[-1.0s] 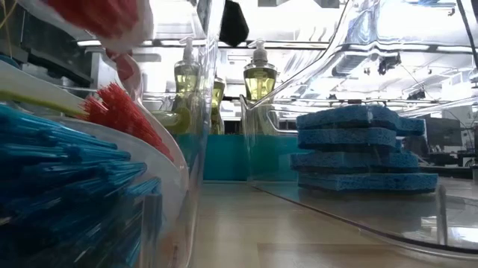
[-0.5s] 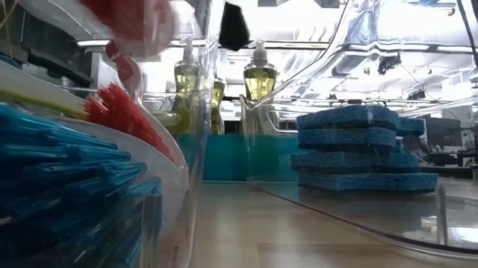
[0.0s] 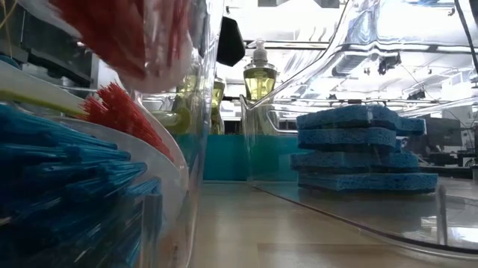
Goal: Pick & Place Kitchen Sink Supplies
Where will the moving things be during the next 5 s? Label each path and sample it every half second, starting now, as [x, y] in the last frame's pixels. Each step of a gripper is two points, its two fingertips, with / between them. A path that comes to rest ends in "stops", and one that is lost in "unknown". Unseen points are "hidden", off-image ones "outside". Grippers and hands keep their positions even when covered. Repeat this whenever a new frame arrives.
red-bristled white dish brush: [116, 40] [90, 58] [77, 66] [79, 72] [81, 75] stops
robot's right gripper: outside/[106, 11] [72, 5]/[85, 24] [66, 2]/[86, 30] outside/[100, 50] outside/[100, 52] outside/[141, 20] outside outside outside [364, 25]/[363, 34] [368, 46]/[368, 46]

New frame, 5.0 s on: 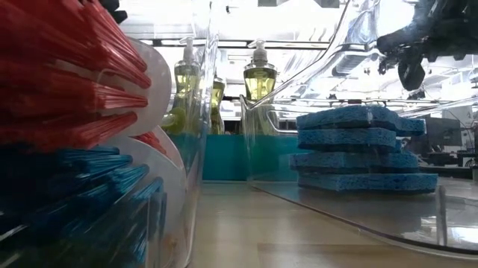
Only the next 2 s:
robot's left gripper: outside outside [130, 4]/outside [136, 19]/[126, 10] [139, 30]/[129, 23]
robot's right gripper: [368, 46]/[368, 46] [376, 50]/[376, 50] [377, 43]/[377, 43] [367, 64]/[367, 64] [367, 74]/[367, 74]

